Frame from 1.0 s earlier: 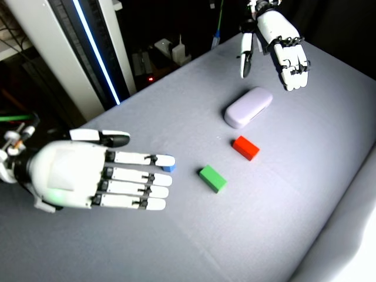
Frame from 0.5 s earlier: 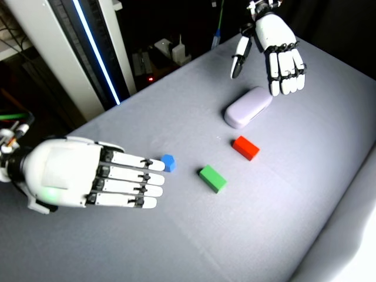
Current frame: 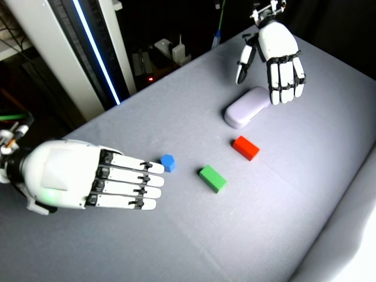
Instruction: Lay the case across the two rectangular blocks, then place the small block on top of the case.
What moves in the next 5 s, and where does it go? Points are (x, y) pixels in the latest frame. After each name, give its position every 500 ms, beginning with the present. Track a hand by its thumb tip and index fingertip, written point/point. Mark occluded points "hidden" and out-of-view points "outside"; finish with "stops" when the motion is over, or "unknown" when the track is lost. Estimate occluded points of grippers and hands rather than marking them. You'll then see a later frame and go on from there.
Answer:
lavender glasses case: (248, 107) (248, 107) (245, 105) (249, 103) (248, 120) (237, 145) (231, 153) (232, 155) (233, 158) stops
left robot hand: (122, 156)/(163, 169) (121, 157)/(162, 169) (120, 158)/(160, 170) (121, 157)/(160, 170) (122, 157)/(162, 171) (124, 157)/(165, 170) (125, 154)/(166, 168) (125, 154)/(166, 167) (125, 156)/(166, 168) (125, 157)/(166, 168) (129, 154)/(169, 156)
right robot hand: (239, 83)/(276, 104) (238, 98)/(270, 124) (235, 98)/(260, 119) (238, 97)/(265, 118) (238, 112)/(268, 137) (227, 134)/(254, 163) (221, 142)/(246, 172) (222, 143)/(246, 176) (222, 144)/(248, 180) (229, 121)/(262, 147) (229, 83)/(275, 88)

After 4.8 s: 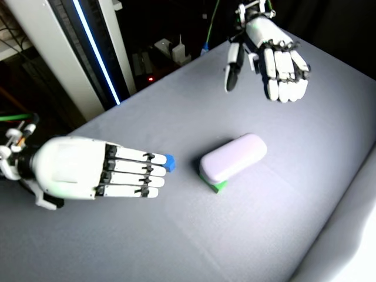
left robot hand: (125, 154)/(166, 160) (137, 154)/(177, 149) (148, 158)/(182, 155) (158, 162)/(185, 162) (159, 162)/(181, 161) (160, 163)/(177, 161) (179, 156)/(195, 153) (206, 148)/(223, 144) (222, 156)/(239, 154) (221, 160)/(241, 158) (222, 159)/(260, 152)
right robot hand: (228, 91)/(274, 99) (230, 68)/(278, 65) (230, 69)/(277, 68) (230, 69)/(277, 70) (229, 70)/(276, 71) (229, 70)/(275, 72) (229, 70)/(275, 73) (229, 70)/(274, 74) (227, 72)/(271, 76) stops

